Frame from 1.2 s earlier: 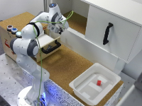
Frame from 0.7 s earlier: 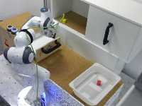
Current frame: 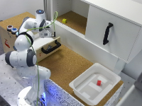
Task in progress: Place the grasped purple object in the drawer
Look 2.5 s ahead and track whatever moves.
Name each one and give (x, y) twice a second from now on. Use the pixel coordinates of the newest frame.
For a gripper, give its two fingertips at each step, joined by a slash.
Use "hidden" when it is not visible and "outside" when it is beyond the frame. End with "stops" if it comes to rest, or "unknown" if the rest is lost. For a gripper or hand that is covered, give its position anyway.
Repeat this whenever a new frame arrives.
gripper: (44, 34)/(41, 34) (42, 36)/(39, 37) (41, 37)/(39, 38) (42, 38)/(39, 40) (42, 38)/(40, 40) (44, 34)/(39, 37)

